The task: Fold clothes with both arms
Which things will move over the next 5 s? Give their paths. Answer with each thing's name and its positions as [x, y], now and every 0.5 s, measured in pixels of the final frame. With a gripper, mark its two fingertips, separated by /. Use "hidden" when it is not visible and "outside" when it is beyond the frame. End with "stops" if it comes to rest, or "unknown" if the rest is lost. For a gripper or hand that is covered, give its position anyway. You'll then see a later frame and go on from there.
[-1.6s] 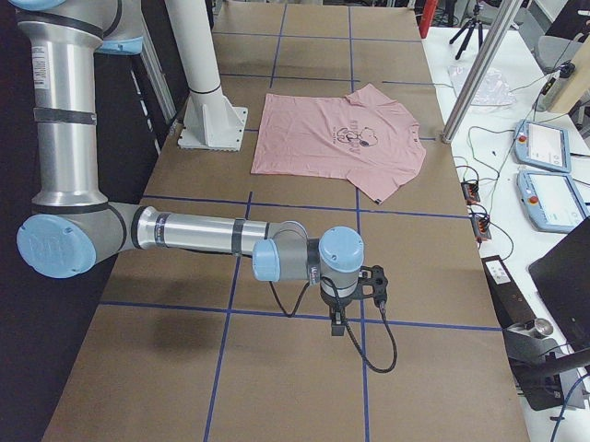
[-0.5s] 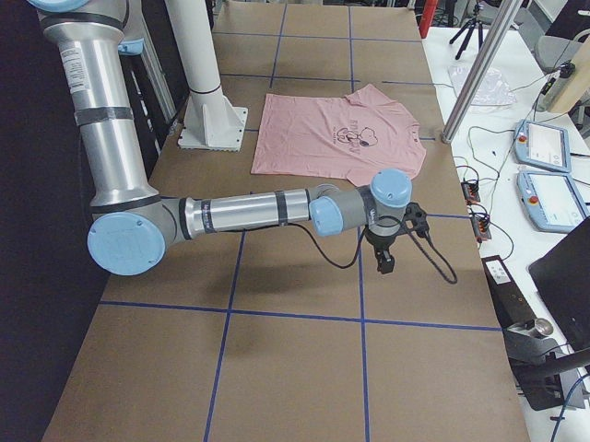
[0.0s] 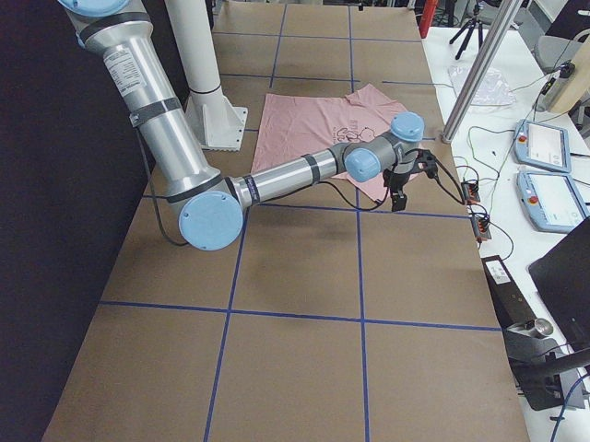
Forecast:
robot's left gripper: [369, 5]/[360, 12] [371, 18]/[363, 25] [372, 22]/[364, 29] [372, 23]/[365, 30] [372, 23]/[365, 30] [372, 22]/[365, 29] [372, 23]/[365, 30] [371, 23]/[364, 30] [371, 23]/[364, 30] [371, 24]/[364, 31] [369, 34]/[365, 40]
robot's right gripper: [387, 189]/[394, 212] [381, 183]/[386, 204] [378, 186]/[382, 206] [378, 190]/[381, 208] [378, 191]/[381, 207] [379, 197]/[380, 201] [384, 180]/[384, 181] [386, 150]/[386, 151] [386, 141]/[386, 142] [386, 139]/[386, 141] [373, 132]/[375, 146]

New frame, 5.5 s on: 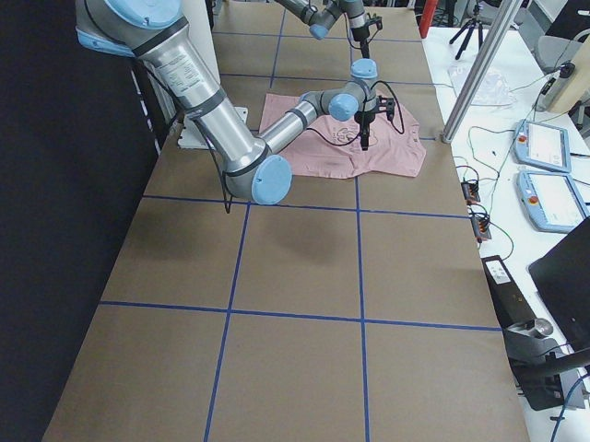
robot's left gripper: [367, 60]/[367, 68] [367, 77]/[368, 86] [367, 83]/[369, 92] [368, 85]/[369, 93] [369, 90]/[369, 90] [368, 87]/[368, 87] [372, 106]/[372, 106] [373, 114]/[373, 114] [373, 116]/[373, 116] [368, 114]/[374, 119] [352, 100]/[358, 106]
robot's right gripper: [364, 133]/[365, 150] [360, 140]/[361, 159] [359, 141]/[360, 160] [359, 141]/[360, 160] [358, 141]/[359, 160] [357, 142]/[358, 160] [356, 141]/[357, 160] [355, 141]/[356, 159] [355, 141]/[356, 160] [352, 142]/[353, 160] [322, 146]/[321, 164]

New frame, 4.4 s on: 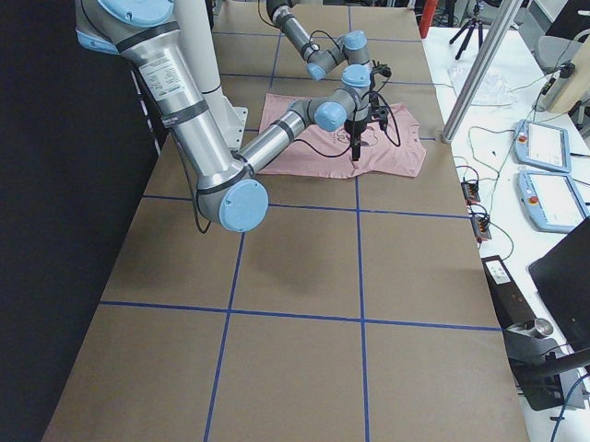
robot's left gripper: [370, 116]/[374, 120] [357, 104]/[363, 109] [338, 87]/[342, 95] [324, 76]/[326, 84] [322, 77]/[325, 84] [322, 77]/[324, 85] [322, 78]/[324, 86] [320, 79]/[322, 87] [304, 84]/[306, 93] [279, 87]/[282, 96] [270, 91]/[273, 102]
robot's right gripper: [354, 142]/[355, 160] [331, 144]/[331, 163] [295, 146]/[291, 163] [264, 152]/[259, 169] [258, 161]/[253, 178] [257, 163]/[252, 179] [257, 166]/[253, 175] [256, 169]/[256, 170] [258, 164]/[258, 164] [259, 160]/[258, 161] [260, 157]/[260, 158]

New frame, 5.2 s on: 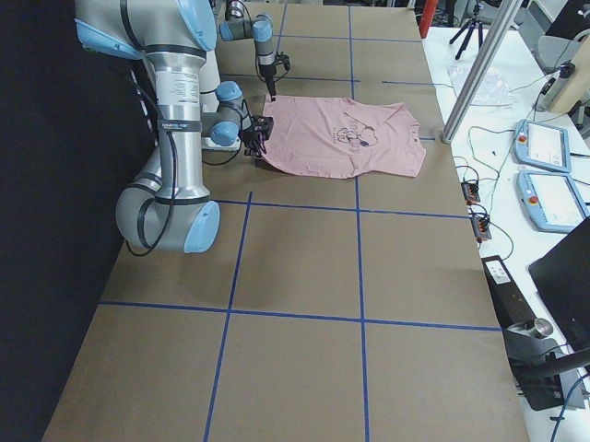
pink Snoopy T-shirt: [337, 137] [337, 137] [337, 136] [323, 133] [306, 128] [309, 130] [314, 132] [320, 134] [326, 134] [332, 134] [336, 135]
robot's left gripper: [269, 92]/[272, 102] [270, 97]/[271, 101] [271, 98]/[271, 98] [266, 86]/[266, 87] [249, 70]/[249, 70] [240, 66]/[240, 66] [261, 67]/[261, 67] [293, 66]/[293, 66] [320, 71]/[321, 71] [348, 84]/[348, 84] [354, 91]/[354, 91]
robot's right gripper: [260, 157]/[260, 157] [260, 156]/[260, 157] [261, 155]/[261, 155] [256, 148]/[256, 149] [229, 139]/[229, 139] [218, 131]/[218, 131] [251, 130]/[251, 130] [300, 137]/[300, 137] [342, 144]/[342, 145] [366, 155]/[366, 155] [375, 165]/[375, 165]

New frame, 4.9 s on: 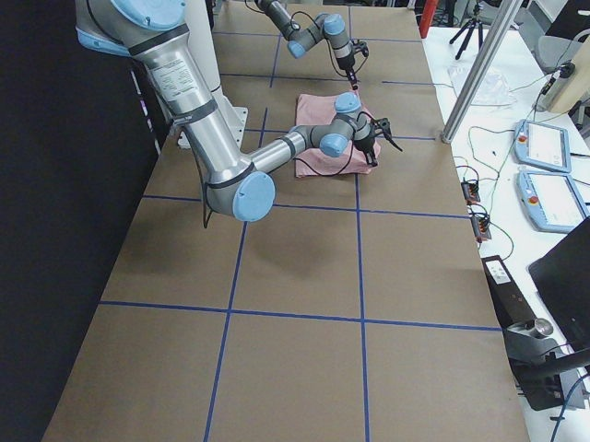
pink Snoopy T-shirt: [336, 134] [336, 135] [336, 135] [336, 135] [336, 135] [336, 135] [336, 135] [336, 135] [331, 137] [313, 143] [296, 149]
robot's left gripper: [354, 91]/[354, 91] [355, 92]/[355, 92] [355, 90]/[357, 94] [353, 82]/[357, 91] [349, 81]/[353, 88] [343, 84]/[348, 91] stops
robot's right gripper: [375, 165]/[375, 165] [378, 161]/[378, 161] [375, 153]/[378, 165] [360, 148]/[359, 167] [328, 155]/[323, 173] [310, 163]/[304, 179] [306, 167]/[300, 182] [302, 169]/[298, 181] [299, 171]/[299, 173] [295, 172]/[295, 173] [253, 174]/[253, 174]

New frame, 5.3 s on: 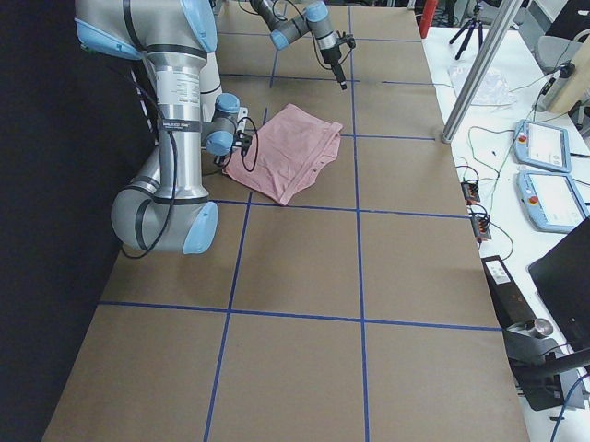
pink Snoopy T-shirt: [284, 153] [280, 153] [277, 154] [277, 154] [277, 154] [277, 154] [277, 153] [277, 153] [292, 147] [309, 141] [323, 136]
robot's left gripper: [339, 84]/[344, 91] [337, 86]/[341, 93] [312, 97]/[318, 105] [287, 106]/[294, 115] [282, 103]/[289, 113] [282, 104]/[289, 113] [283, 108]/[287, 113] [288, 109]/[288, 110] [308, 102]/[308, 103] [338, 99]/[338, 99] [363, 103]/[364, 103]
robot's right gripper: [222, 166]/[222, 166] [216, 154]/[214, 159] [256, 132]/[247, 150] [281, 120]/[272, 138] [284, 118]/[274, 137] [284, 118]/[274, 137] [285, 118]/[275, 137] [285, 117]/[275, 136] [286, 116]/[276, 135] stops

